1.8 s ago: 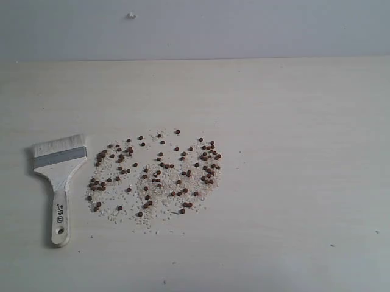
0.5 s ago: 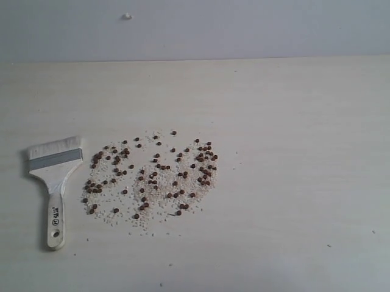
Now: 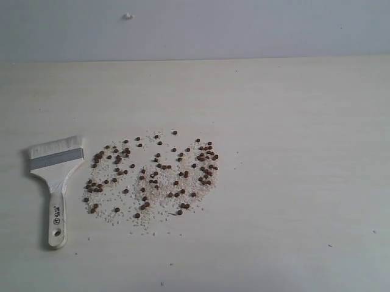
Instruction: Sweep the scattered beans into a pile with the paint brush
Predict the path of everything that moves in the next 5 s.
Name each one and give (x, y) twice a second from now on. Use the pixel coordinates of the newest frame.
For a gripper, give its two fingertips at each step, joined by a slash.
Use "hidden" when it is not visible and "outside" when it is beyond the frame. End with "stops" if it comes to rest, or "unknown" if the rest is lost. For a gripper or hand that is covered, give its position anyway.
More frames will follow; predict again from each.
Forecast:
white paint brush: (59, 180) (59, 180) (59, 180) (59, 180) (59, 180) (59, 180) (59, 180) (59, 181) (67, 177) (79, 157) (82, 135)
left gripper: outside outside outside (35, 198)/(27, 200) (28, 196)/(19, 199) (69, 194)/(28, 208) (78, 208)/(32, 223) (65, 214)/(41, 219) (62, 213)/(44, 213) (70, 188)/(53, 187) (72, 150)/(57, 148)

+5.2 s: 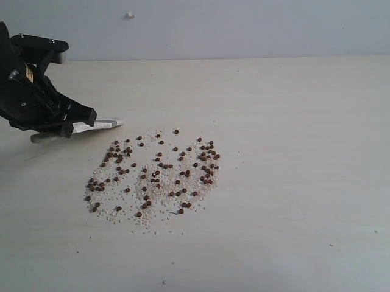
white paint brush: (80, 128) (77, 120) (76, 116) (74, 116) (74, 116) (74, 115) (75, 114) (77, 114) (80, 113) (82, 113) (85, 113)
left gripper: (69, 136)/(57, 133) (68, 122)/(56, 121) (67, 115)/(55, 113) (65, 115)/(52, 113) (64, 115)/(52, 113) (64, 114)/(52, 112) (66, 112)/(54, 111) (68, 111)/(55, 109) (70, 110)/(58, 108) (73, 109)/(61, 107) (76, 107)/(64, 105)
right gripper: outside outside outside outside outside (211, 106)/(215, 92) (170, 114)/(175, 94) (102, 126)/(109, 98) (69, 125)/(80, 96) (66, 121)/(79, 93) (64, 121)/(78, 95)

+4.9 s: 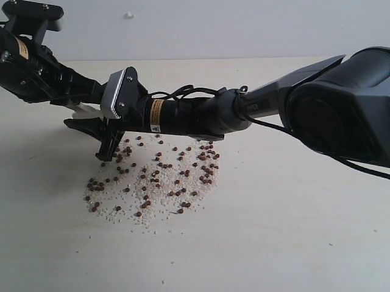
white paint brush: (85, 113) (85, 115) (85, 119) (86, 118) (79, 93) (102, 75) (125, 56) (174, 49) (224, 43) (255, 68) (233, 117)
left gripper: (76, 107)/(63, 105) (76, 108)/(64, 105) (82, 105)/(61, 103) (89, 86)/(51, 83) (40, 16)/(24, 17) outside outside outside outside outside outside
right gripper: (65, 122)/(79, 93) (62, 117)/(72, 102) (60, 114)/(69, 106) (60, 114)/(68, 106) (52, 90)/(61, 81) (71, 70)/(79, 61) (89, 50)/(96, 41) (141, 35)/(150, 28) (194, 19)/(204, 14) (239, 46)/(250, 41) (218, 102)/(229, 98)

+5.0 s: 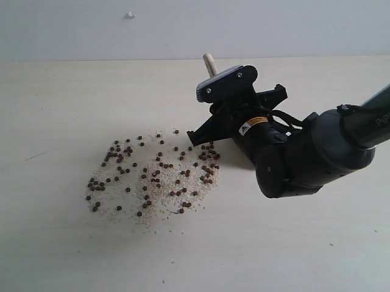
white paint brush: (233, 117) (198, 113) (163, 109) (156, 116) (148, 123) (143, 111) (140, 89) (118, 111) (113, 135) (109, 124) (98, 128)
brown beans and white grains: (154, 175) (149, 177) (145, 179) (145, 180) (144, 181) (144, 182) (144, 182) (144, 183) (145, 187) stops
right gripper: (218, 102)/(229, 98) (184, 97)/(195, 93) (150, 92)/(161, 88) (137, 101)/(149, 96) (124, 110)/(136, 103) (117, 99)/(128, 92) (113, 79)/(124, 72) (90, 107)/(100, 99) (85, 132)/(91, 121) (79, 118)/(86, 107) (69, 128)/(77, 117)

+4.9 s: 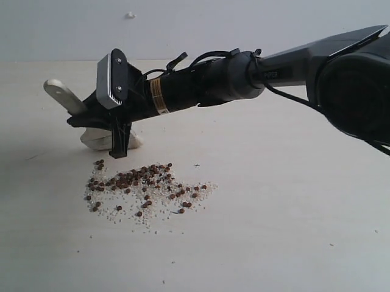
white paint brush: (97, 122) (98, 151) (94, 104) (84, 88) (65, 119) (45, 149) (60, 155) (88, 146) (96, 135) (87, 120) (101, 131)
brown beans and white grains: (146, 189) (146, 190) (146, 190) (146, 190) (146, 190) (146, 190) (147, 190) (151, 190) (155, 190) (156, 190) hidden
right gripper: (68, 122)/(77, 112) (71, 150)/(76, 139) (76, 88)/(84, 81) (72, 63)/(82, 59) (54, 95)/(65, 89) (36, 127)/(48, 120) (52, 136)/(65, 129) (79, 129)/(92, 122) (86, 117)/(100, 111) (77, 101)/(90, 96) (89, 106)/(104, 102)

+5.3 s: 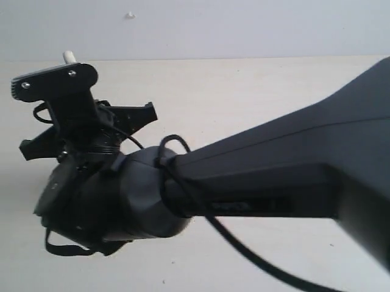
white paint brush: (94, 137) (76, 164) (70, 196) (101, 173) (115, 151) (85, 154) (131, 191) (138, 190) (143, 144) (155, 107) (235, 97)
right gripper: (84, 111)/(101, 105) (64, 137)/(79, 131) (54, 172)/(69, 167) (84, 150)/(99, 145) (97, 125)/(110, 120) (46, 127)/(56, 117) (93, 178)/(99, 163) (109, 175)/(115, 162) (117, 127)/(123, 117) (129, 87)/(137, 78) (222, 70)/(235, 66)

